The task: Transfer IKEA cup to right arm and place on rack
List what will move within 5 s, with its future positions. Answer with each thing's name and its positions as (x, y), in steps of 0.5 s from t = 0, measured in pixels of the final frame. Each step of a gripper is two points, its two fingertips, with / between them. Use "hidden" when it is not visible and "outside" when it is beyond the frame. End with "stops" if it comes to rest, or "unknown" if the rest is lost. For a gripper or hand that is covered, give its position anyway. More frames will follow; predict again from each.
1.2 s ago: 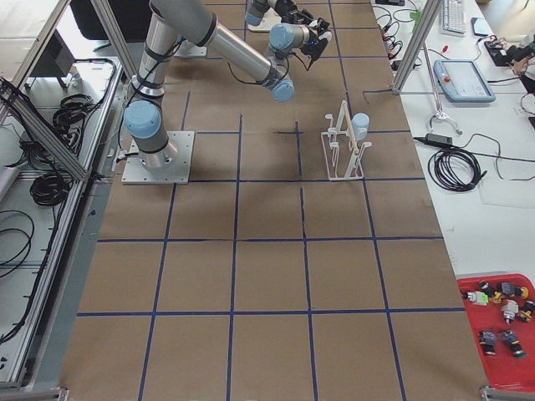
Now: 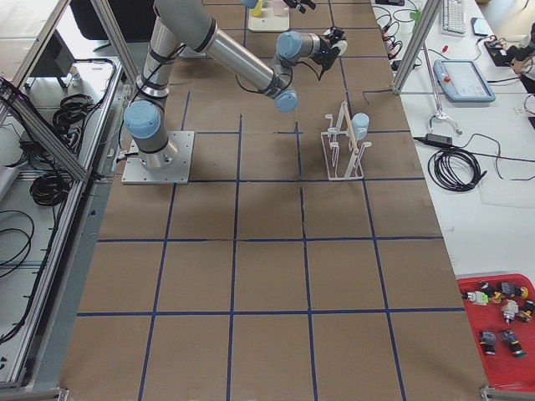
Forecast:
white cup: (339, 47) (351, 58) (364, 69) (373, 90) (381, 112) (384, 126) (382, 131) (378, 135) (371, 143) (364, 151) (364, 151)
robot's left gripper: (316, 10)/(307, 13) (314, 3)/(310, 5) (310, 1)/(310, 6) outside outside stops
robot's right gripper: (345, 40)/(336, 55) (359, 48)/(354, 66) (368, 60)/(370, 78) (377, 82)/(383, 98) (385, 104)/(391, 118) (389, 116)/(396, 130) (384, 122)/(390, 136) (382, 126)/(388, 140) (379, 127)/(385, 142) (376, 124)/(384, 145) (380, 117)/(388, 137)

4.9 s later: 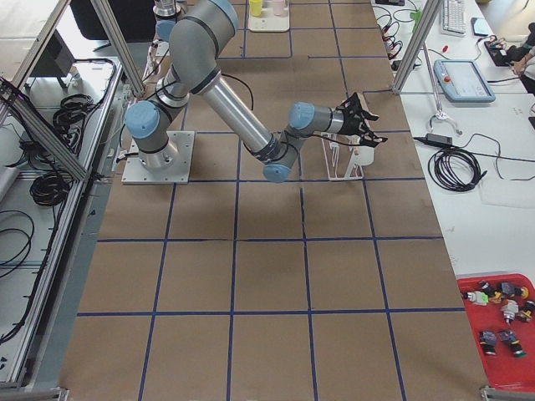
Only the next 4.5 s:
robot's right gripper: (379, 119)/(387, 140) (381, 106)/(390, 126) (370, 91)/(376, 114) (346, 78)/(350, 100) (317, 68)/(320, 89) (286, 62)/(289, 82) (274, 55)/(275, 73) (273, 62)/(273, 78) stops

